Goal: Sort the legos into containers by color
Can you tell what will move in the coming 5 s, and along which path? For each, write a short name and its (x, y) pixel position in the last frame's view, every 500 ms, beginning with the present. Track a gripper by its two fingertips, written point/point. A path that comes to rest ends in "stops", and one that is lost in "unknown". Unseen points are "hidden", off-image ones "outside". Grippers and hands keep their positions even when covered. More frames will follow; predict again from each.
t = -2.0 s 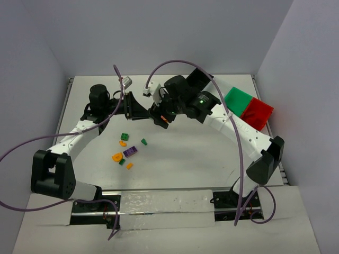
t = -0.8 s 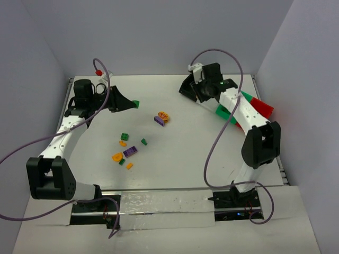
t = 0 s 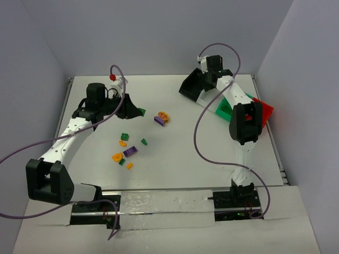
green lego brick: (141, 112) (145, 111) (150, 121) hidden hidden hidden hidden (235, 106) (238, 105) (238, 105) hidden
square green lego brick: (124, 137) (124, 137) (124, 137) (124, 137) (124, 137) (124, 137) (124, 137) (124, 137) (124, 137) hidden (131, 128)
robot's left gripper: (139, 112)/(142, 113) (142, 111)/(145, 112) (149, 120)/(150, 120) (149, 119)/(150, 119) (149, 117)/(150, 117) (139, 112)/(146, 112) (115, 115)/(131, 117) (112, 123)/(128, 125) (118, 132)/(130, 134) (121, 139)/(129, 140) (129, 129)/(134, 129)
robot's right gripper: (207, 88)/(214, 85) (199, 89)/(211, 82) (165, 117)/(170, 98) (152, 128)/(158, 110) (149, 121)/(153, 113) (167, 113)/(171, 107) (228, 99)/(234, 97) (234, 101)/(242, 98) (225, 96)/(241, 91) (209, 90)/(224, 83) (183, 103)/(195, 91)

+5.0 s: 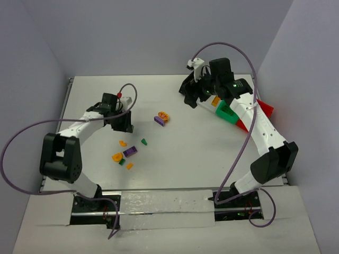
square green lego brick: (131, 128) (138, 124) (146, 121) (151, 126) (151, 130) (151, 132) hidden hidden (144, 183) hidden hidden
robot's left gripper: (128, 131)/(133, 131) (145, 119)/(146, 120) (147, 124)/(147, 124) (151, 130)/(151, 130) (152, 133)/(152, 133) (153, 136)/(152, 136) (147, 123)/(148, 124) (126, 112)/(139, 117) (114, 117)/(127, 122) (106, 112)/(118, 111) (106, 111)/(118, 111)
robot's right gripper: (185, 101)/(197, 90) (165, 130)/(169, 112) (156, 133)/(160, 113) (154, 138)/(153, 117) (154, 143)/(149, 124) (154, 138)/(151, 130) (163, 137)/(161, 129) (216, 107)/(217, 107) (175, 149)/(177, 136) (152, 184)/(150, 168) (144, 190)/(143, 175)

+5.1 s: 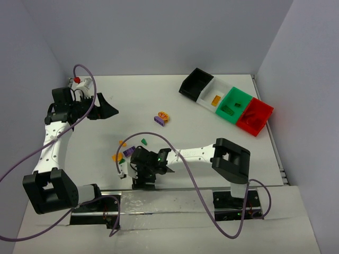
robot's left gripper: (106, 111)/(118, 111) (106, 111)/(118, 111) (109, 111)/(122, 113) (111, 111)/(124, 113) (110, 111)/(124, 112) (107, 108)/(121, 107) (104, 108)/(118, 106) (103, 108)/(118, 106) (103, 108)/(118, 106) (108, 109)/(122, 110) (114, 127)/(125, 135)
robot's right gripper: (144, 189)/(142, 175) (144, 184)/(143, 177) (198, 103)/(202, 98) (232, 104)/(238, 102) (223, 103)/(237, 96) (153, 131)/(162, 122) (144, 149)/(151, 142) (141, 146)/(146, 141) (149, 140)/(149, 140) (222, 97)/(223, 97) (233, 108)/(236, 107)

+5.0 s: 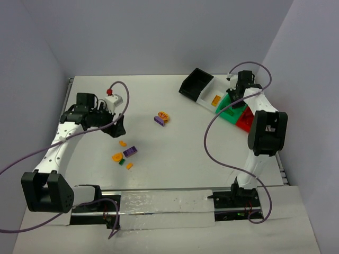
small green lego brick: (122, 162) (122, 162) hidden hidden hidden hidden (145, 126) (144, 124) (144, 123) hidden hidden
robot's left gripper: (114, 124)/(126, 133) (115, 155)/(120, 165) (116, 164)/(118, 170) (117, 164)/(121, 170) (120, 160)/(123, 165) (123, 160)/(124, 161) (144, 129)/(145, 131) (145, 123)/(145, 122) (145, 125)/(145, 125) (145, 128)/(146, 127) (143, 128)/(147, 124)
robot's right gripper: (233, 108)/(235, 107) (226, 107)/(242, 103) (224, 99)/(241, 95) (223, 100)/(239, 97) (223, 100)/(239, 97) (217, 97)/(233, 92) (191, 100)/(204, 89) (165, 125)/(169, 106) (145, 142)/(145, 122) (143, 135)/(143, 122) (144, 131)/(144, 123)

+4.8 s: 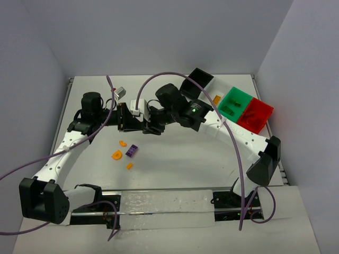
rectangular purple lego brick: (132, 151) (132, 151) (132, 151) hidden hidden hidden (146, 141) (153, 142) (156, 143) (156, 142) (156, 140)
robot's left gripper: (145, 127)/(146, 126) (129, 114)/(139, 112) (115, 114)/(131, 118) (117, 126)/(132, 134) (124, 146)/(134, 155) (127, 152)/(134, 159) (132, 149)/(137, 152) (153, 141)/(154, 147) (156, 145)/(155, 151) (156, 143)/(156, 148) (155, 140)/(156, 146)
robot's right gripper: (143, 132)/(143, 124) (168, 125)/(170, 118) (223, 110)/(227, 106) (233, 109)/(238, 106) (234, 110)/(243, 104) (231, 109)/(244, 100) (208, 100)/(222, 88) (172, 130)/(175, 116) (159, 143)/(158, 129) (155, 144)/(156, 133) (155, 141)/(155, 135)

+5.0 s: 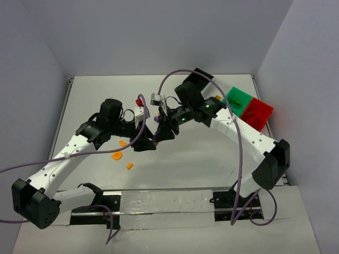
rectangular purple lego brick: (156, 140) (185, 99) hidden hidden (202, 85) (202, 85) (202, 85) hidden hidden (202, 85) hidden
robot's left gripper: (154, 137)/(156, 147) (130, 120)/(141, 127) (126, 113)/(139, 119) (127, 114)/(142, 120) (145, 111)/(159, 119) (153, 116)/(165, 123) (156, 118)/(166, 125) (156, 120)/(165, 125) (153, 112)/(162, 120) (157, 119)/(165, 128) (157, 119)/(165, 128)
robot's right gripper: (156, 139)/(156, 134) (185, 96)/(190, 92) (193, 81)/(199, 78) (191, 85)/(205, 80) (192, 83)/(208, 78) (196, 87)/(212, 82) (196, 88)/(212, 83) (193, 90)/(209, 86) (176, 112)/(186, 114) (165, 116)/(171, 117) (163, 119)/(166, 120)

